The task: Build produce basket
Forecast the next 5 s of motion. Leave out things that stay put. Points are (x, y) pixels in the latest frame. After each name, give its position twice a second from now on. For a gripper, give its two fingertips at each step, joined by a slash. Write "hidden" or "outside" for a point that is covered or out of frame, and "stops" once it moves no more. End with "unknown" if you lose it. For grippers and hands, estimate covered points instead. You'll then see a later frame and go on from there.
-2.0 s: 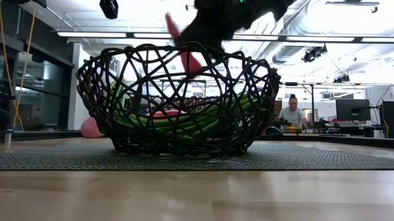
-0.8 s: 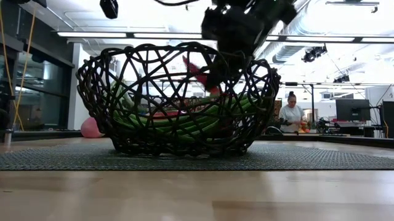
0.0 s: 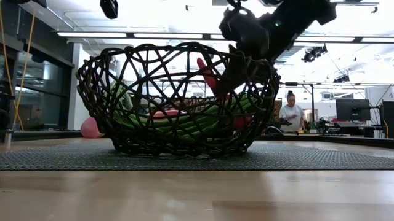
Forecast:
red chili pepper: (223, 95) (215, 88) (229, 99) (235, 132) stops
robot's right gripper: (214, 94)/(215, 95) (209, 86)/(210, 88) (224, 102)/(225, 104) (212, 80)/(215, 84) (254, 47)/(259, 54) outside/(259, 18) outside/(259, 17) outside/(259, 17) outside/(259, 17) outside/(259, 18) (259, 3)/(260, 22)

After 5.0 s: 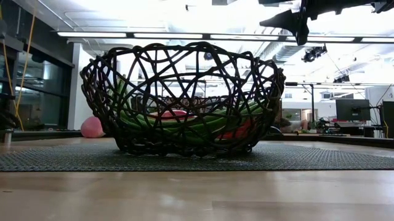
yellow banana: hidden hidden hidden hidden hidden (2, 26) hidden hidden hidden hidden (180, 58)
robot's left gripper: outside outside outside outside outside outside outside outside outside outside (191, 48)/(193, 41)
robot's right gripper: (259, 3)/(260, 22) (259, 3)/(260, 22) (259, 3)/(260, 22) (259, 3)/(260, 22) (259, 3)/(260, 22) (259, 3)/(260, 22) outside/(259, 6) outside stops

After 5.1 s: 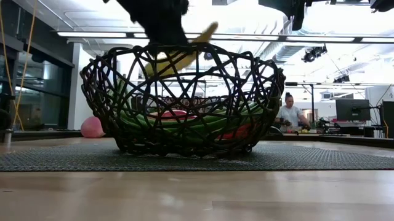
red chili pepper: (235, 132) (226, 132) (216, 133) (206, 133) stops
yellow banana: (180, 58) (163, 87) (153, 104) (147, 113) (145, 117) (143, 119) stops
dark woven basket: (183, 99) (178, 99) (171, 99) (163, 98) stops
bunch of long green beans: (190, 125) (183, 125) (175, 125) (167, 126) stops
robot's left gripper: (191, 60)/(193, 55) (173, 96)/(176, 94) (164, 110)/(166, 111) (163, 115)/(166, 116) (163, 111)/(168, 112) (172, 43)/(178, 34) (144, 3)/outside (128, 2)/outside stops
robot's right gripper: outside outside/(259, 4) outside/(259, 5) outside/(259, 5) outside/(259, 5) outside/(259, 5) outside/(259, 4) outside/(259, 4) outside/(259, 4) outside/(259, 8) outside/(260, 21)

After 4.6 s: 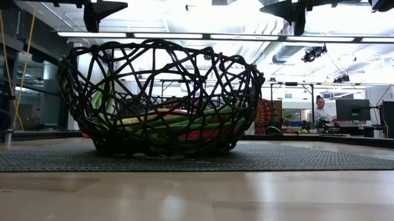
round orange fruit: hidden hidden hidden hidden hidden hidden hidden hidden hidden (294, 10) (227, 0)
robot's left gripper: (128, 3)/outside (128, 3)/outside (128, 4)/outside (128, 4)/outside (128, 4)/outside (128, 4)/outside (128, 4)/outside (127, 5)/outside (127, 5)/outside outside outside
robot's right gripper: outside/(259, 8) outside/(260, 24) outside/(269, 26) outside outside outside outside outside outside outside/(266, 21) outside

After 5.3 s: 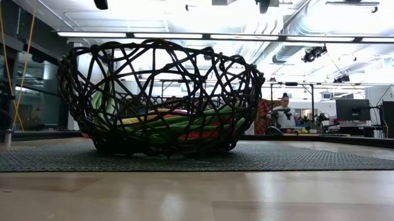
round orange fruit: hidden (223, 0) (198, 43) (172, 87) (168, 99) (169, 104) (172, 106) stops
robot's right gripper: outside outside (178, 19)/(182, 49) (159, 71)/(167, 99) (164, 85)/(173, 109) (161, 79)/(172, 108) (179, 59)/(181, 86) (221, 19)/(221, 50) outside/(233, 2) outside outside

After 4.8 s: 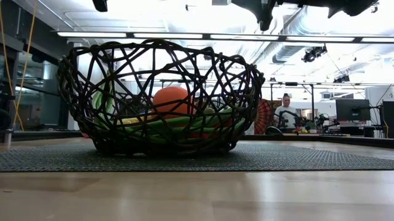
robot's right gripper: outside outside outside/(234, 7) outside outside outside outside outside outside outside outside

